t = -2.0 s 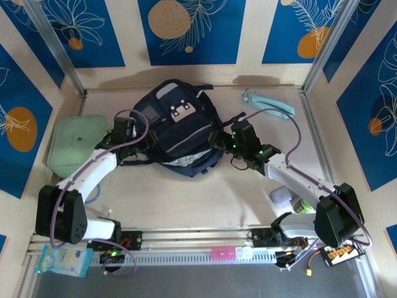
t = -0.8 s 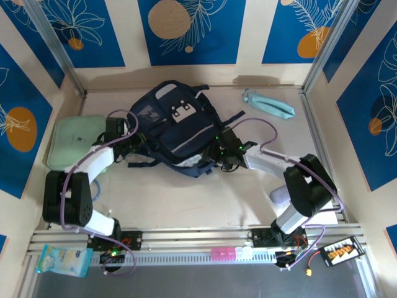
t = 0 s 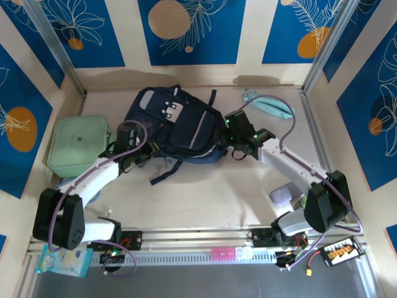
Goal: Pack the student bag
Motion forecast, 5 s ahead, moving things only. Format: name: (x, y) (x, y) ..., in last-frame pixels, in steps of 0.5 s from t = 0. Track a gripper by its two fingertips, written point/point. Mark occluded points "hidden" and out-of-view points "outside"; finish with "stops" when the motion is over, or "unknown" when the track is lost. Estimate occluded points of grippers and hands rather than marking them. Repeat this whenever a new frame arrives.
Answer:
navy blue backpack: (174, 125) (177, 125) (178, 125) (178, 125) (178, 125) (178, 125) (177, 125) (180, 126) (197, 130) (201, 130) (201, 130)
left gripper: (159, 151)/(158, 148) (165, 147)/(164, 145) (164, 146)/(163, 143) (165, 145)/(163, 143) (165, 146)/(163, 143) (164, 146)/(163, 143) (163, 145)/(162, 143) (166, 147)/(165, 144) (168, 138)/(167, 135) (165, 144)/(166, 136) (164, 150)/(167, 140)
right gripper: (215, 140)/(216, 135) (173, 168)/(171, 155) (172, 160)/(169, 149) (171, 156)/(169, 149) (181, 156)/(179, 152) (195, 160)/(194, 156) (200, 161)/(199, 157) (213, 159)/(213, 156) (202, 174)/(201, 170) (185, 173)/(184, 169) (178, 169)/(176, 166)

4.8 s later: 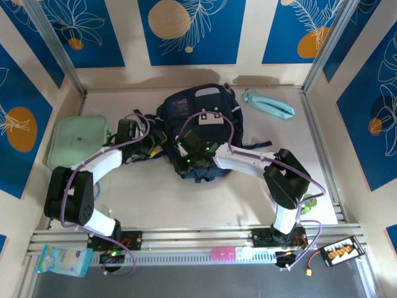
navy blue backpack: (201, 130) (202, 130) (202, 130) (203, 130) (203, 130) (202, 130) (202, 130) (202, 130) (196, 132) (190, 131) (184, 131)
left gripper: (162, 150)/(166, 138) (167, 150)/(168, 143) (171, 150)/(170, 148) (172, 150)/(170, 148) (171, 150)/(170, 147) (171, 149)/(169, 147) (170, 149)/(169, 147) (169, 150)/(168, 147) (159, 141)/(158, 138) (150, 147)/(153, 141) (143, 157)/(150, 146)
right gripper: (176, 169)/(175, 165) (180, 170)/(178, 166) (185, 171)/(184, 167) (199, 170)/(198, 167) (205, 170)/(205, 167) (207, 171)/(206, 167) (210, 171)/(210, 167) (220, 170)/(219, 166) (204, 169)/(204, 165) (185, 168)/(185, 165) (167, 168)/(166, 165)

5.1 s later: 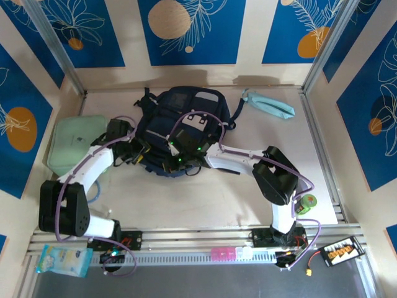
navy blue backpack: (183, 130) (184, 130) (184, 130) (184, 130) (185, 128) (186, 127) (186, 135) stops
left gripper: (142, 158)/(150, 147) (149, 155)/(151, 149) (150, 152)/(150, 150) (150, 152)/(149, 149) (151, 153)/(150, 150) (152, 154)/(152, 151) (156, 165)/(157, 160) (166, 163)/(170, 155) (169, 163)/(176, 156) (162, 171)/(171, 169) (163, 167)/(170, 165)
right gripper: (164, 168)/(164, 165) (164, 168)/(164, 165) (175, 170)/(174, 166) (197, 161)/(196, 158) (214, 147)/(213, 143) (217, 143)/(217, 139) (223, 147)/(223, 141) (225, 144)/(227, 136) (228, 141)/(231, 133) (234, 140)/(237, 132) (235, 140)/(238, 132)

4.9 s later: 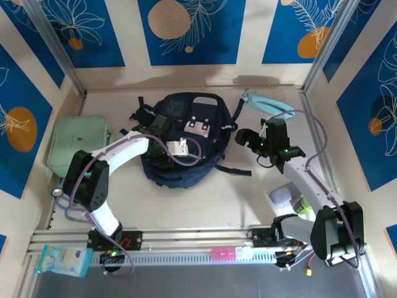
left gripper: (163, 169)/(170, 167) (165, 161)/(168, 159) (167, 154)/(169, 151) (167, 150)/(167, 147) (166, 150)/(167, 147) stops
right gripper: (235, 140)/(238, 132) (233, 140)/(236, 133) (213, 135)/(216, 127) (206, 129)/(208, 122) (212, 135)/(211, 128) (216, 139)/(215, 135) (216, 140)/(215, 136) (213, 147)/(212, 143) (209, 154)/(208, 150) (204, 160)/(203, 156) (197, 163)/(196, 158)

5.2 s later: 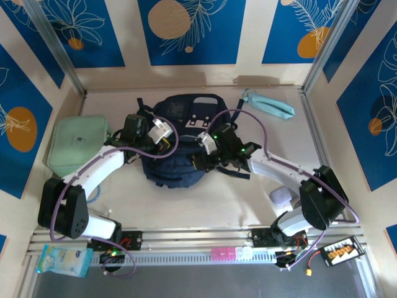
left gripper: (168, 147)/(169, 143) (169, 145)/(169, 142) (169, 145)/(170, 142) (169, 146)/(170, 143) (166, 142)/(158, 132) (182, 156)/(180, 147) (197, 165)/(194, 155) (197, 162)/(195, 155) (197, 160)/(195, 155) (194, 161)/(193, 158) (188, 166)/(187, 163)
right gripper: (194, 165)/(193, 160) (208, 145)/(210, 138) (208, 144)/(203, 133) (205, 148)/(194, 131) (199, 148)/(191, 137) (195, 148)/(187, 140) stops

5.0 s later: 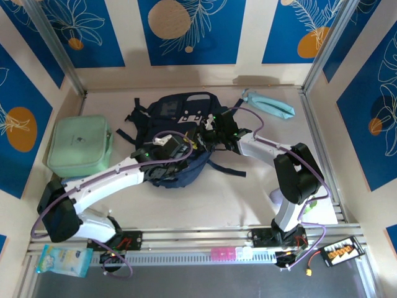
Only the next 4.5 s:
navy blue backpack: (179, 138) (179, 138) (179, 138) (181, 138) (182, 138) (182, 138) (184, 138) (190, 139) (199, 140) (203, 139)
left gripper: (188, 166)/(187, 163) (185, 169)/(185, 165) (182, 171)/(182, 168) (178, 169)/(178, 166) (181, 169)/(180, 163) (184, 169)/(183, 163) (177, 171)/(176, 166) (169, 171)/(168, 167) (182, 166)/(182, 158) (200, 169)/(201, 161)
right gripper: (194, 147)/(185, 138) (194, 148)/(186, 140) (195, 149)/(187, 141) (197, 149)/(189, 141) (198, 149)/(190, 141) (198, 149)/(190, 141) (202, 149)/(194, 140) (209, 149)/(201, 139) (220, 155)/(210, 137) (219, 158)/(213, 143)

